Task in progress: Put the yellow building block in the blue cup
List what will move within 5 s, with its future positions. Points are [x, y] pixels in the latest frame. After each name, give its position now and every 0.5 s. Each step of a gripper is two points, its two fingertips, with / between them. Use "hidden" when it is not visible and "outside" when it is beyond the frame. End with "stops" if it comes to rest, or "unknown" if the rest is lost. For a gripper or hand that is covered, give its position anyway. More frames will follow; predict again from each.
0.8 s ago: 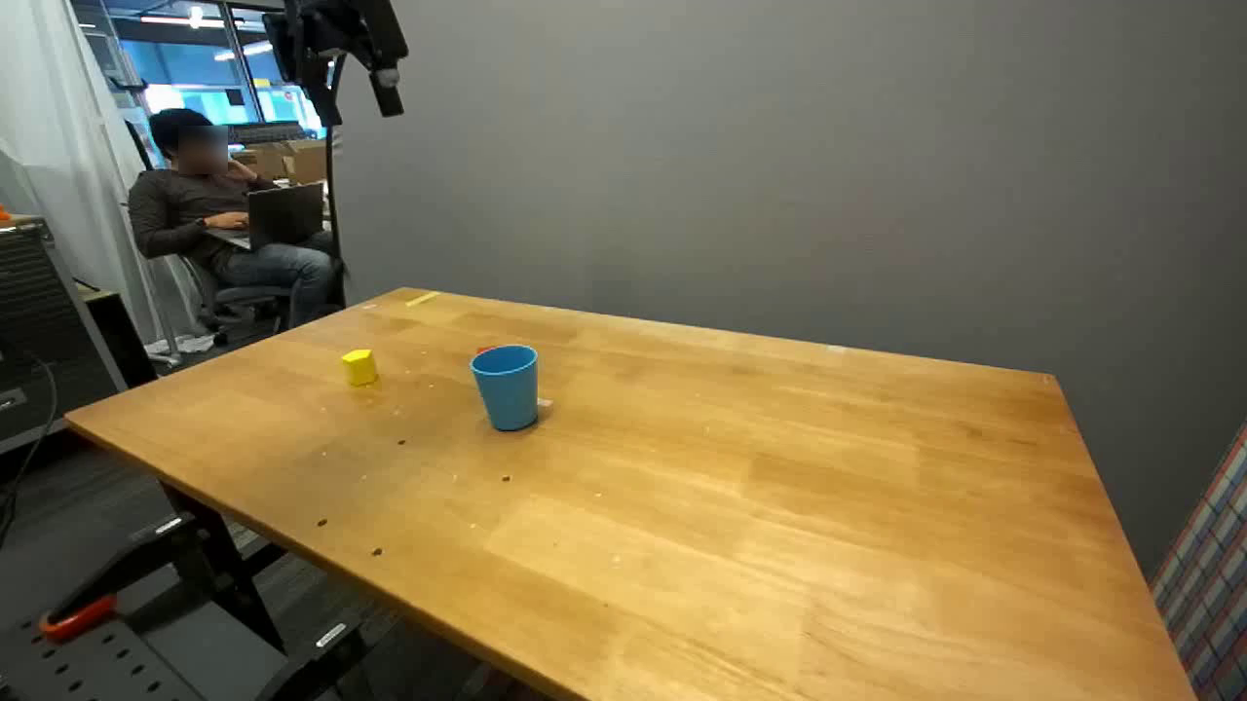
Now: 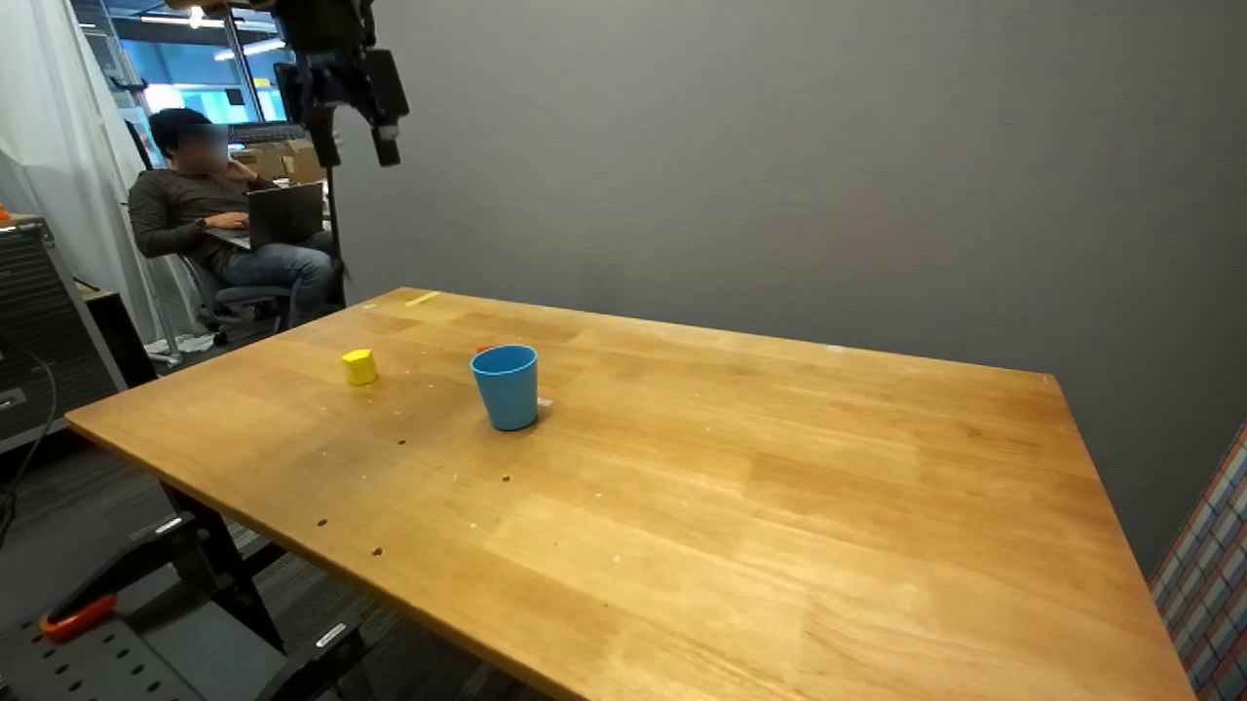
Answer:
yellow block: [359, 366] [359, 366] [359, 366] [359, 366] [359, 366] [357, 366] [353, 366] [365, 345] [399, 263] [427, 284] [455, 306]
gripper: [391, 164]/[336, 167] [398, 291]/[349, 281] [408, 341]/[362, 338] [402, 362]/[358, 358] [403, 373]/[364, 369] [389, 377]/[356, 372] [374, 377]/[357, 374] [385, 360]/[370, 356] [424, 276]/[411, 273] [492, 270]/[484, 266] [508, 309]/[503, 302]

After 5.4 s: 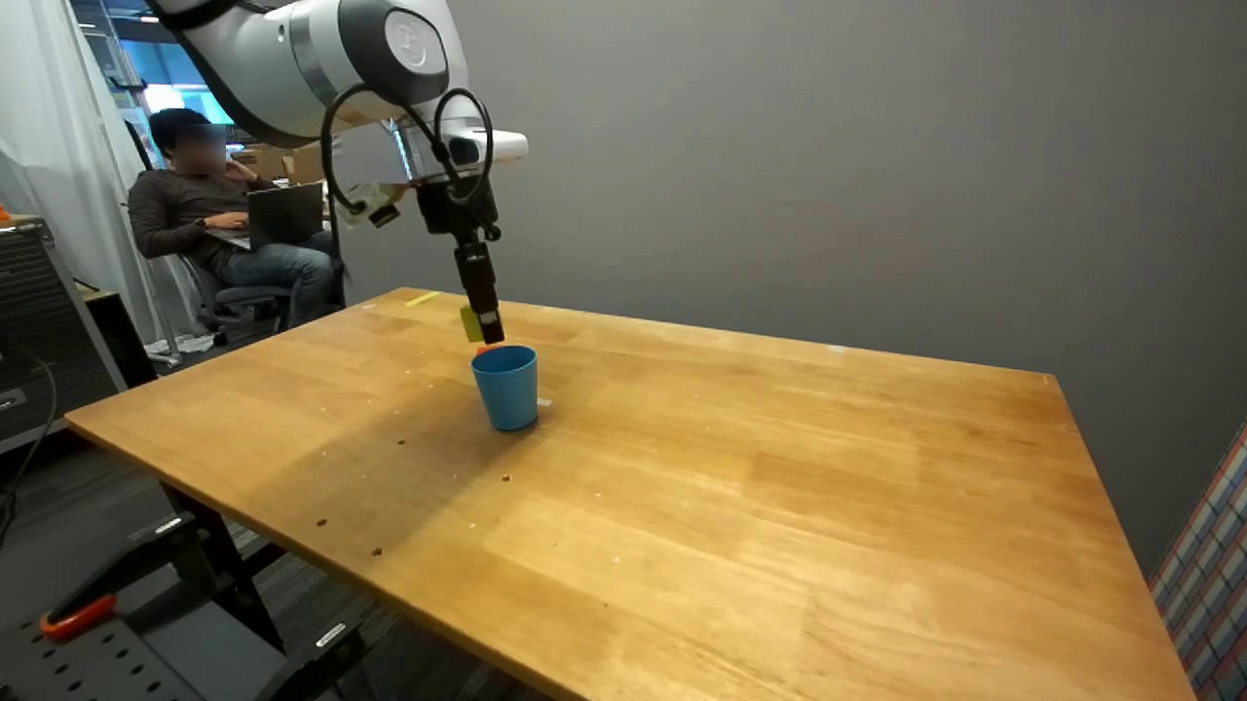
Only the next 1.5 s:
gripper: [497, 340]/[495, 332] [496, 338]/[492, 321] [474, 293]/[452, 283] [422, 245]/[377, 246]

